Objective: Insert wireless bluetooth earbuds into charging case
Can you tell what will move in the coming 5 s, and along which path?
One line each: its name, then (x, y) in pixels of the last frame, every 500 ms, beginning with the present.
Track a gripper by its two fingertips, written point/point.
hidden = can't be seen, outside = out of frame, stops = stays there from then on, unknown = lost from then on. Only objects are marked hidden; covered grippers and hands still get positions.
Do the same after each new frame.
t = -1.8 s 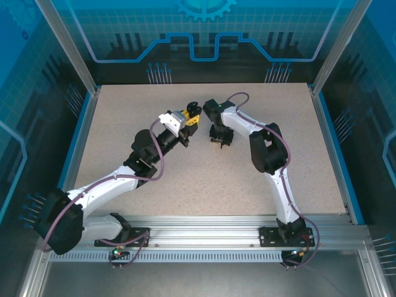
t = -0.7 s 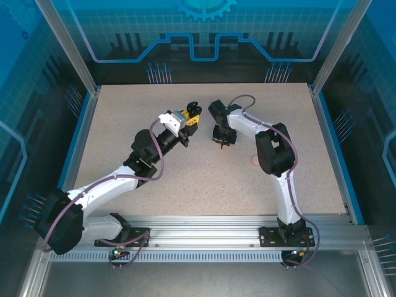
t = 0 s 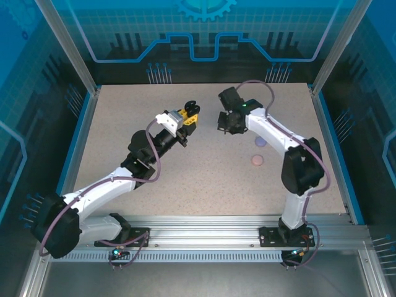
black charging case: (192, 108) (193, 110) (197, 109) (200, 109) (204, 108) (204, 109) (205, 111) (206, 111) (207, 111) (207, 111) (208, 117)
black earbud: (225, 131) hidden hidden hidden hidden hidden hidden hidden hidden (210, 112) (212, 117)
robot's left gripper: (191, 110)/(195, 114) (193, 111)/(196, 115) (197, 110)/(201, 114) (203, 110)/(207, 114) (205, 111)/(208, 115) (205, 112)/(208, 115) (206, 113)/(209, 117) (206, 114)/(209, 117) (206, 114)/(209, 117) (206, 114)/(209, 117) (207, 119)/(210, 123)
robot's right gripper: (226, 125)/(228, 126) (230, 103)/(233, 103) (227, 89)/(229, 89) (215, 95)/(218, 94) (210, 99)/(212, 98) (209, 99)/(211, 99) (209, 104)/(210, 104) (207, 105)/(215, 103) (211, 93)/(227, 94) (224, 97)/(240, 101) (219, 106)/(235, 110)

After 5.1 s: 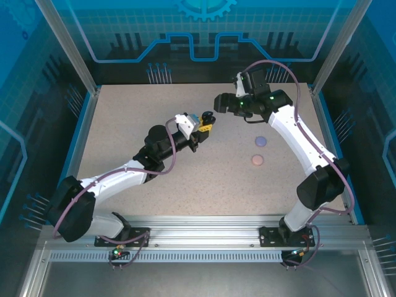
black charging case: (209, 118) (209, 119) (210, 120) (211, 123) (210, 121) (206, 131) (211, 142) (214, 149) stops
robot's left gripper: (208, 121)/(211, 124) (208, 121)/(211, 125) (209, 122)/(211, 125) (209, 122)/(212, 126) (208, 121)/(211, 125) (204, 129)/(207, 131) (210, 146)/(213, 146) (220, 149)/(223, 148) (217, 151)/(220, 151) (204, 149)/(214, 147) (182, 128)/(196, 128)
robot's right gripper: (218, 102)/(235, 107) (208, 96)/(224, 99) (202, 105)/(218, 107) (206, 109)/(221, 110) (222, 96)/(239, 101) (236, 118)/(253, 124) (241, 136)/(258, 141) (244, 134)/(261, 140) (246, 133)/(263, 139) (247, 132)/(264, 138) (251, 128)/(274, 135)

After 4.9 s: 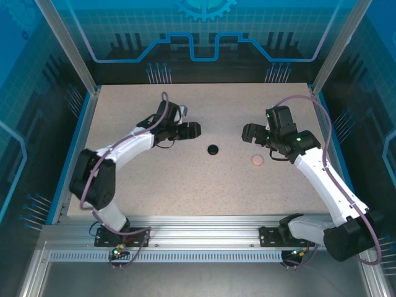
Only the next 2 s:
robot's left gripper: (185, 133)/(199, 132) (160, 130)/(181, 132) (130, 126)/(155, 128) (126, 141)/(148, 142) (134, 141)/(154, 143)
robot's right gripper: (249, 129)/(272, 136) (255, 127)/(279, 133) (258, 129)/(282, 130) (273, 135)/(296, 138) (260, 141)/(282, 141)

